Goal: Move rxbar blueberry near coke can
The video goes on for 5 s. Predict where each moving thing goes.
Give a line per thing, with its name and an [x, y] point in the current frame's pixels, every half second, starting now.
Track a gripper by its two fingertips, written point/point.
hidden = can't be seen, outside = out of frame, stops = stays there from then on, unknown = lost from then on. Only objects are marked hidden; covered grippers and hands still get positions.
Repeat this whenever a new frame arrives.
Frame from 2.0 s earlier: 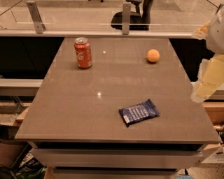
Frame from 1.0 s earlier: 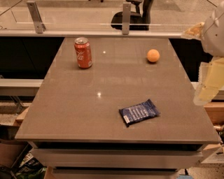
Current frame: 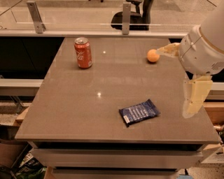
robot gripper with yellow fingers: [157, 52]/[187, 116] [146, 60]/[179, 120] [141, 65]/[173, 124] [136, 71]/[169, 125] [133, 77]/[169, 126] [136, 79]/[170, 127] [138, 81]/[170, 131] [138, 82]/[167, 133] [134, 85]/[161, 136] [133, 93]/[155, 135] [133, 100]/[152, 133]

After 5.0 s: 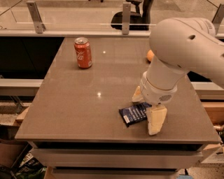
blue rxbar blueberry: [139, 113] [138, 113] [139, 109] [140, 103] [142, 97] [139, 86] [135, 76] [129, 70] [124, 67] [116, 67] [112, 68]
robot gripper with yellow fingers: [133, 100]/[152, 133] [135, 102]/[147, 123] [136, 99]/[146, 116] [138, 93]/[147, 110] [139, 88]/[148, 103] [137, 77]/[146, 92] [135, 66]/[143, 80] [129, 61]/[137, 75] [124, 58]/[130, 72] [117, 58]/[122, 71] [112, 60]/[117, 72]

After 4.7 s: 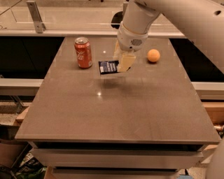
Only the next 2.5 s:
blue rxbar blueberry: [114, 67] [111, 69] [107, 71] [107, 71] stops
robot gripper with yellow fingers: [114, 58]/[120, 71] [111, 61]/[116, 73] [108, 63]/[112, 75] [108, 63]/[111, 75] stops

